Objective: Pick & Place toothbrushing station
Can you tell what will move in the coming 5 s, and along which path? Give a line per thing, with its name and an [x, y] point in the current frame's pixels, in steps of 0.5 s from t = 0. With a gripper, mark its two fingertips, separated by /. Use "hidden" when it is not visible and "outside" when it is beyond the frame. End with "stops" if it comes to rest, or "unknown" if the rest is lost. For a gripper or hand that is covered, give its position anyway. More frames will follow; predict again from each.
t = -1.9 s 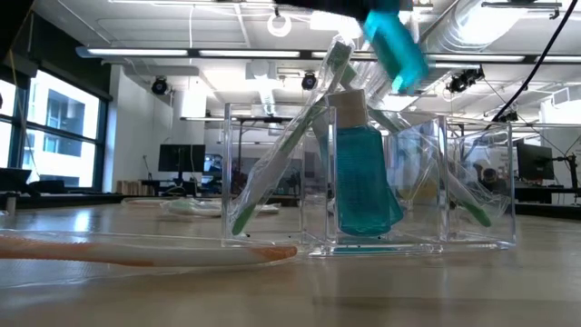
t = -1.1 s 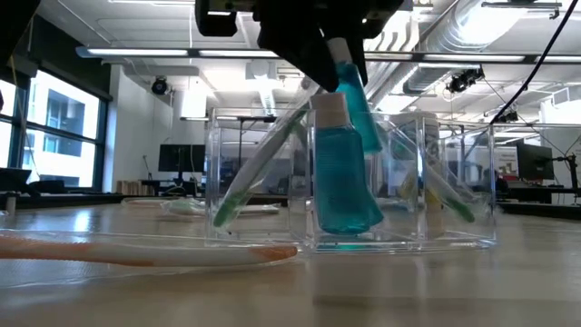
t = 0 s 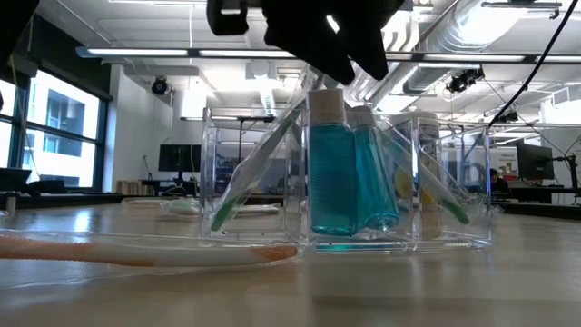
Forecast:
wrapped blue toothbrush: hidden hidden hidden hidden hidden hidden hidden [568, 233] [560, 193] [555, 104] [543, 32]
robot's left gripper: [372, 83]/[344, 87] outside outside outside [184, 35]/[171, 18] [190, 51]/[180, 34] [192, 50]/[181, 32] [192, 50]/[181, 32] [192, 51]/[181, 34] [194, 53]/[184, 37] [211, 18]/outside
robot's right gripper: outside outside outside outside outside outside outside outside outside outside [570, 20]/[570, 20]

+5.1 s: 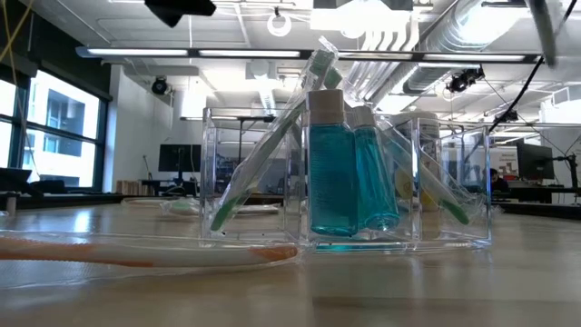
wrapped blue toothbrush: [541, 18] hidden hidden hidden hidden hidden [330, 3] [330, 5] [330, 6] [334, 8] [334, 10]
robot's left gripper: [213, 11]/outside outside outside outside outside outside outside outside outside outside outside

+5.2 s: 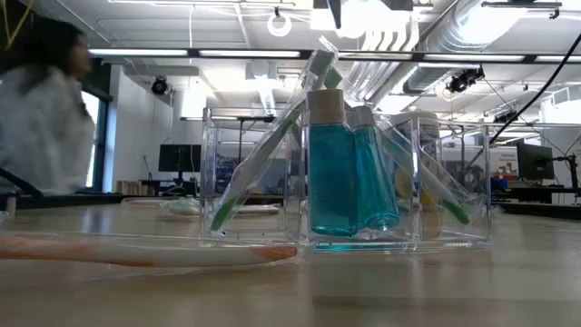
wrapped blue toothbrush: [334, 11] hidden hidden [216, 32] [244, 36] [247, 74] [246, 96] [245, 112] [244, 122] stops
robot's left gripper: outside outside outside outside outside [278, 16]/[278, 12] [270, 64]/[270, 61] [274, 85]/[274, 82] [271, 108]/[272, 94] [273, 104]/[273, 86] [273, 105]/[273, 86]

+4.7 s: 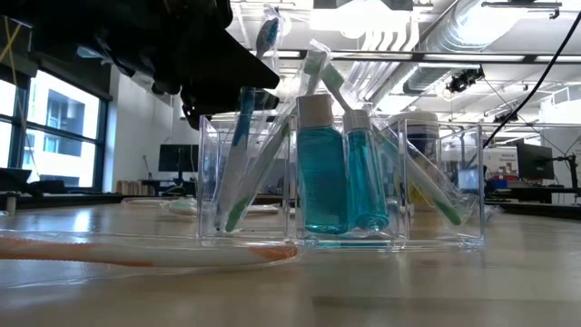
robot's left gripper: [273, 105]/[273, 86] [273, 105]/[273, 85] [274, 107]/[275, 83] [285, 86]/[284, 47] [286, 28]/outside outside [227, 10]/outside [220, 32]/[219, 17] [216, 41]/[214, 24] stops
robot's right gripper: outside outside outside outside outside [510, 2]/[487, 24] [470, 90]/[481, 97] [449, 142]/[449, 141] [477, 152]/[469, 153] [492, 161]/[471, 157] [493, 201]/[464, 195]

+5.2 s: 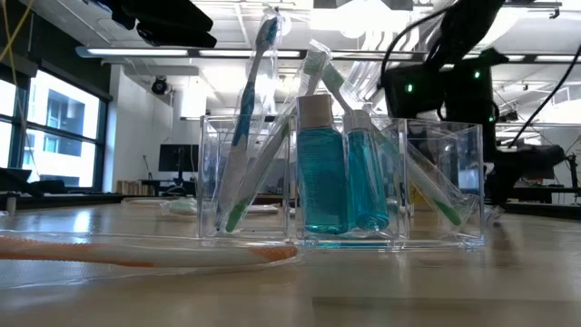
wrapped gray toothbrush: [458, 211] [464, 211] [501, 208] [500, 144] [482, 82] [464, 20] [446, 38] [428, 56] [415, 75] [420, 98] [425, 120]
robot's left gripper: [216, 42]/[212, 26] [213, 43]/[199, 21] [210, 49]/[196, 28] [210, 49]/[196, 28] [209, 50]/[195, 29] [202, 59]/[185, 37] stops
robot's right gripper: [494, 215]/[462, 208] [497, 225]/[487, 223] [498, 211]/[495, 209] [486, 143]/[484, 142] outside outside outside outside [407, 43]/[405, 45] [407, 77]/[406, 79] [408, 94]/[406, 96]

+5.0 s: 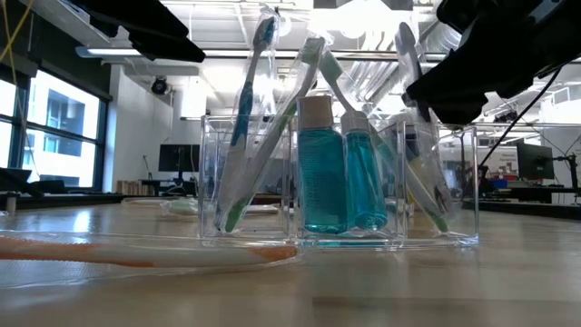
wrapped gray toothbrush: [425, 120] [430, 134] [428, 143] stops
wrapped black and white toothbrush: [2, 214] [2, 214] [2, 214] [2, 214] [2, 214] [2, 214] [2, 214] [2, 214] [2, 214] [4, 214] [16, 215]
robot's left gripper: [204, 57]/[187, 35] [203, 57]/[187, 35] [203, 57]/[187, 35] [203, 57]/[187, 35] [203, 57]/[187, 35] [163, 81]/[148, 58] [54, 124]/[19, 101] [49, 162]/[10, 170] [1, 178]/outside [3, 190]/outside outside
robot's right gripper: [408, 94]/[406, 96] [413, 110]/[409, 116] [422, 101]/[406, 121] [425, 100]/[405, 125] [458, 72]/[432, 98] [478, 87]/[449, 110] [509, 83]/[469, 111] [518, 80]/[475, 110] [518, 80]/[475, 110] [516, 75]/[473, 106] [514, 63]/[470, 97]

